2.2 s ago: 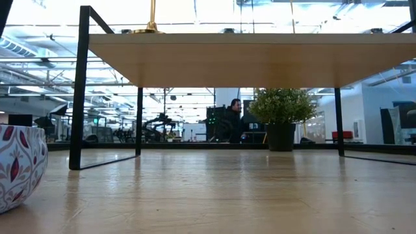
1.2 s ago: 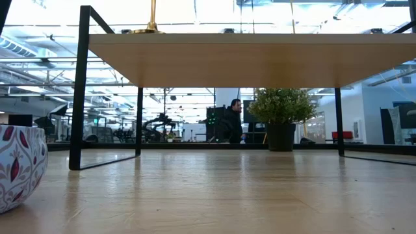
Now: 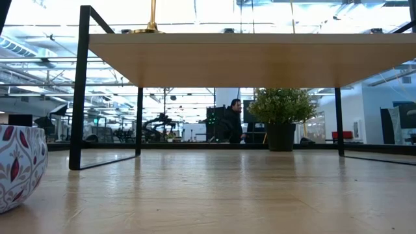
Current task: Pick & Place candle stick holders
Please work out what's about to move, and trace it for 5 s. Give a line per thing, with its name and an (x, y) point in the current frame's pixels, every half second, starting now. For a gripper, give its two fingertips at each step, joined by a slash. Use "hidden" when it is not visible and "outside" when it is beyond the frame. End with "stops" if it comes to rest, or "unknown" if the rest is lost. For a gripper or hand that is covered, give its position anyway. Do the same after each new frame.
pink cylindrical candle holder: hidden hidden hidden hidden (203, 2) (202, 8) (192, 17) (173, 25) (172, 35) hidden hidden
right gripper: outside outside outside outside (200, 17)/(200, 0) (198, 24)/(197, 0) (188, 33)/(185, 4) (169, 39)/(163, 14) (168, 50)/(160, 27) (171, 57)/(165, 35) (174, 60)/(168, 39)

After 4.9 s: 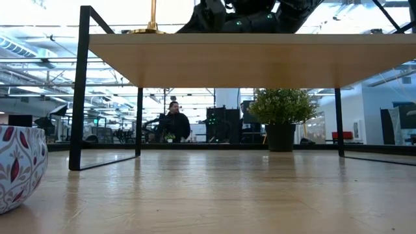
right gripper: (174, 60)/(169, 39) (172, 62)/(166, 37) (168, 61)/(161, 31) (183, 55)/(174, 29) (209, 46)/(202, 30) (212, 50)/(205, 37) (212, 53)/(204, 41) (209, 54)/(201, 44) (207, 56)/(199, 47) (204, 56)/(197, 48) (203, 39)/(197, 33)

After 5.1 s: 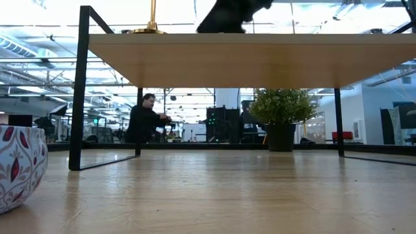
left gripper: outside outside outside (135, 16)/(133, 19) (142, 27)/(139, 30) (145, 31)/(142, 35) (146, 31)/(142, 35) (135, 21)/(132, 25) (122, 8)/(119, 12) outside outside
right gripper: (203, 36)/(198, 30) (214, 15)/(210, 12) outside outside outside outside outside outside outside outside outside

